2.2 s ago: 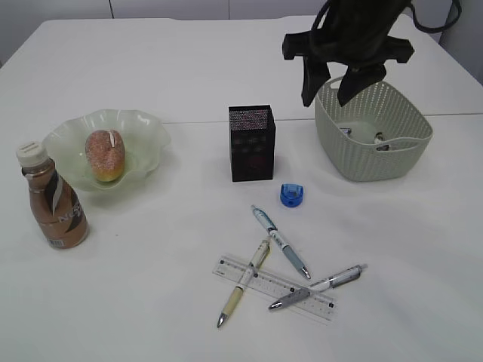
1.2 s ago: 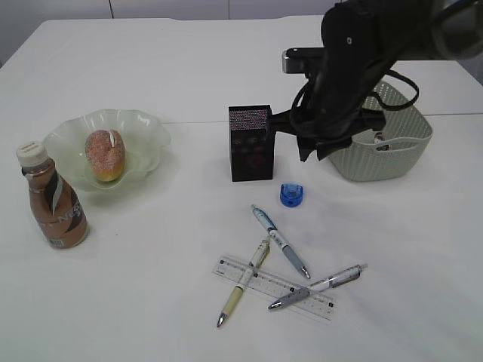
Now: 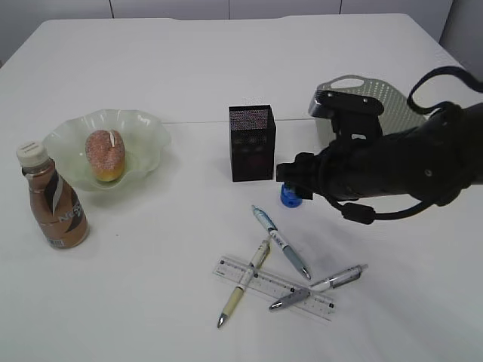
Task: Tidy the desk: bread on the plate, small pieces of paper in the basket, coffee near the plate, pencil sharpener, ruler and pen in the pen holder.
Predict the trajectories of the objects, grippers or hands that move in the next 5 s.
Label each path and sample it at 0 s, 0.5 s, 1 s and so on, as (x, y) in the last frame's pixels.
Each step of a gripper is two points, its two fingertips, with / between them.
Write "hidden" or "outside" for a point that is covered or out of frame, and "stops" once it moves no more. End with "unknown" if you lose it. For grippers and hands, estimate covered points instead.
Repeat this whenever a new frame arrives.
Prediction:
robot's right gripper: (287, 182)/(313, 183) (268, 175)/(303, 176) (266, 180)/(300, 179) (272, 167)/(305, 166) (276, 176)/(309, 175) (277, 178)/(310, 177) (268, 185)/(302, 183) (269, 186)/(302, 184) (271, 194)/(305, 191) (279, 197)/(312, 194) (274, 186)/(306, 184)

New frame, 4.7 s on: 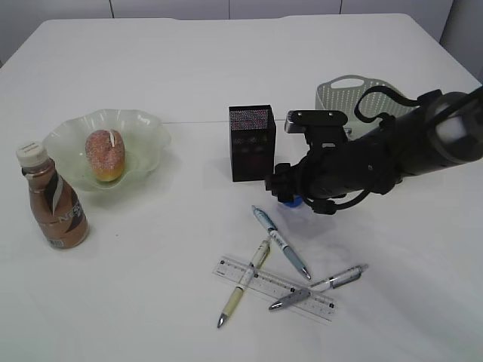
robot's right gripper: (275, 190)/(308, 188) (271, 179)/(304, 177) (272, 186)/(305, 183) (273, 190)/(305, 187) (273, 190)/(305, 188) (273, 191)/(305, 188) (272, 195)/(304, 191) (270, 194)/(302, 190) (270, 195)/(302, 191) (271, 197)/(299, 193) (277, 198)/(296, 195)

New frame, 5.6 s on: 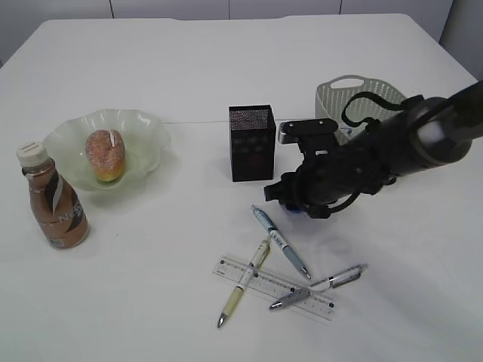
blue pencil sharpener: (294, 201) (308, 199) (321, 181) hidden hidden hidden hidden hidden hidden hidden hidden
robot's right gripper: (283, 201)/(302, 197) (300, 209)/(320, 206) (307, 189)/(328, 185) (305, 136)/(328, 133) (277, 81)/(299, 78) (256, 74)/(276, 70) (247, 81)/(267, 77) (243, 92)/(262, 88) (243, 93)/(262, 88) (243, 101)/(261, 97) (244, 101)/(262, 97)

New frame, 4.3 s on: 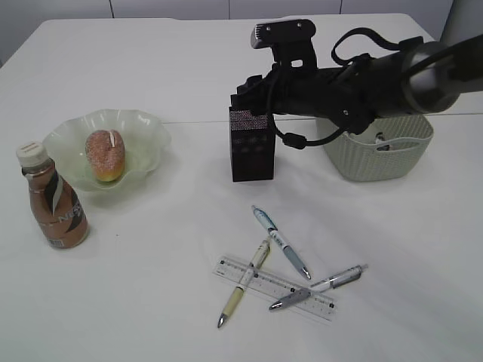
robot's right gripper: (243, 95)/(261, 91) (243, 101)/(261, 97) (244, 101)/(262, 97) (242, 103)/(264, 97) (243, 105)/(266, 99) (287, 64)/(315, 59) (317, 96)/(350, 86) (297, 123)/(320, 106) (281, 238)/(300, 200) (266, 272)/(282, 234) (260, 290)/(276, 253)

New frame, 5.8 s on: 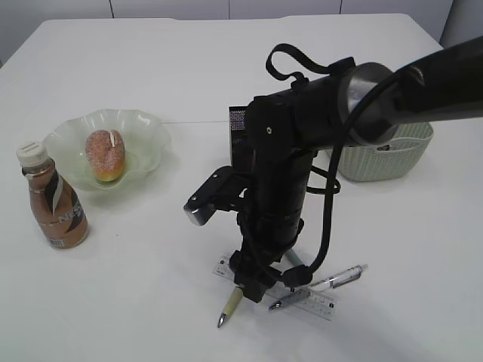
robot's right gripper: (252, 296)/(270, 261) (252, 294)/(272, 261) (256, 297)/(276, 263) (256, 298)/(276, 265) (259, 306)/(279, 272) (259, 309)/(279, 276) (254, 297)/(269, 273) stops

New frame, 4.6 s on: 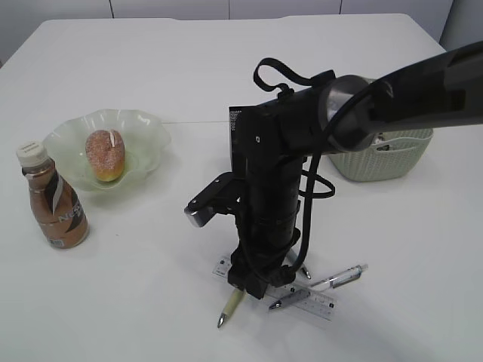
clear plastic ruler: (274, 288) (274, 288) (274, 288) (275, 286) (278, 281) (261, 266) (240, 225) (235, 186) (243, 143) (248, 86) (252, 44)
robot's right gripper: (255, 293)/(269, 270) (252, 295)/(269, 271) (255, 299)/(272, 275) (258, 295)/(269, 279) (260, 286)/(270, 271) (242, 270)/(255, 256) (222, 241)/(237, 230) (217, 180)/(234, 169) (217, 142)/(234, 132) (244, 45)/(264, 39) (236, 45)/(255, 40)

